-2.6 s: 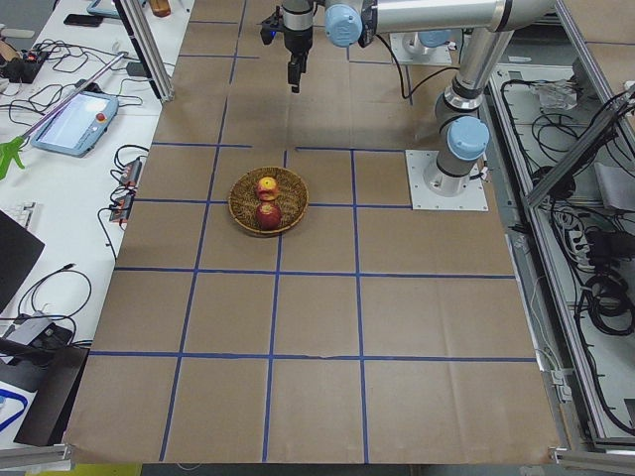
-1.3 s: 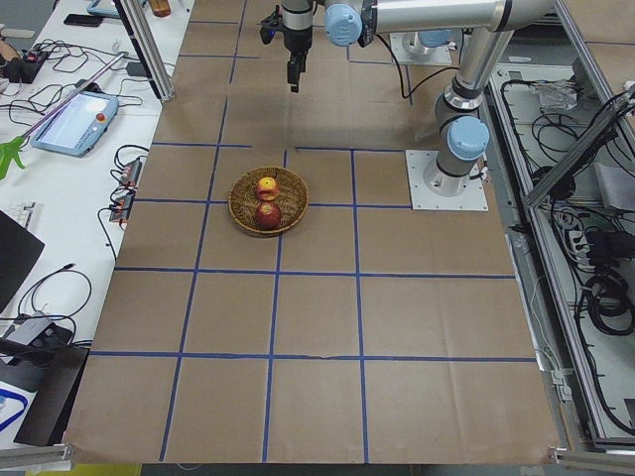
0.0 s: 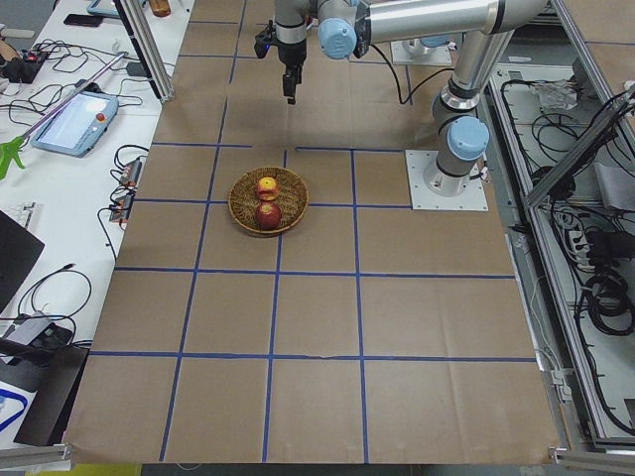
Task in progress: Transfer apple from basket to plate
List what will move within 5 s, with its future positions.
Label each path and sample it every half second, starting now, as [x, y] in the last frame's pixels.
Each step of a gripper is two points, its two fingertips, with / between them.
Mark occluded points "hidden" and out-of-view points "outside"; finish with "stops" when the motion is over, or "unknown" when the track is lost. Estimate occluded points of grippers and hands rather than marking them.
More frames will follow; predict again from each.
red-yellow apple: [267, 188] [267, 188] [267, 188] [267, 188] [267, 188] [262, 166] [266, 126] [277, 95] [282, 95] stops
robot's left gripper: [292, 105]/[298, 86] [270, 151]/[280, 131] [265, 195]/[275, 175] [270, 200]/[278, 179] [269, 199]/[275, 181] [266, 182]/[270, 172] [268, 120]/[272, 111] [281, 98]/[284, 90] [286, 97]/[288, 88] [288, 100]/[290, 91] [284, 93]/[288, 76]

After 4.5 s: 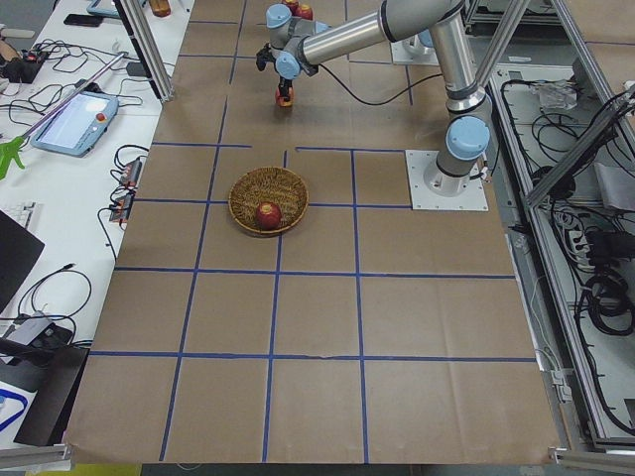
red-yellow apple: [284, 96] [284, 96] [284, 96] [284, 96] [284, 96] [284, 96] [284, 96] [284, 96] [284, 96] [278, 70] [284, 47]
robot's left gripper: [288, 100]/[290, 91] [284, 94]/[289, 78] [290, 74]/[295, 56] [312, 64]/[317, 46] stops
robot's right gripper: outside outside outside outside [289, 43]/[291, 29] [282, 77]/[285, 61] [282, 94]/[284, 78] [284, 102]/[286, 86] [285, 101]/[286, 92] [279, 71]/[280, 63] [281, 14]/[281, 6]

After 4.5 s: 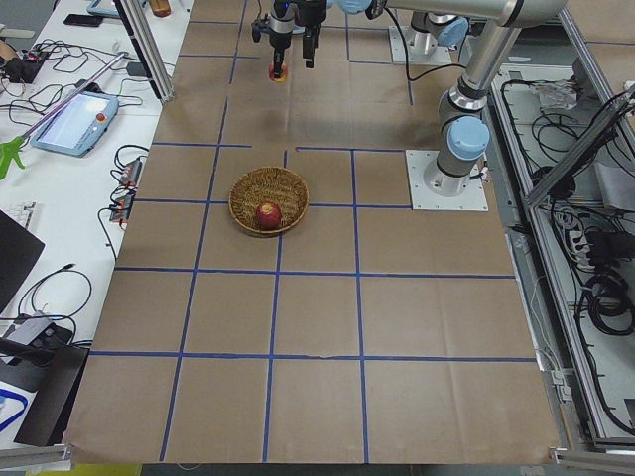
red-yellow apple: [278, 71] [284, 48] [290, 25] [294, 11] stops
robot's right gripper: [279, 75]/[281, 67] [281, 17]/[281, 9] outside outside [295, 1]/outside [295, 1]/outside [295, 2]/outside outside outside outside outside

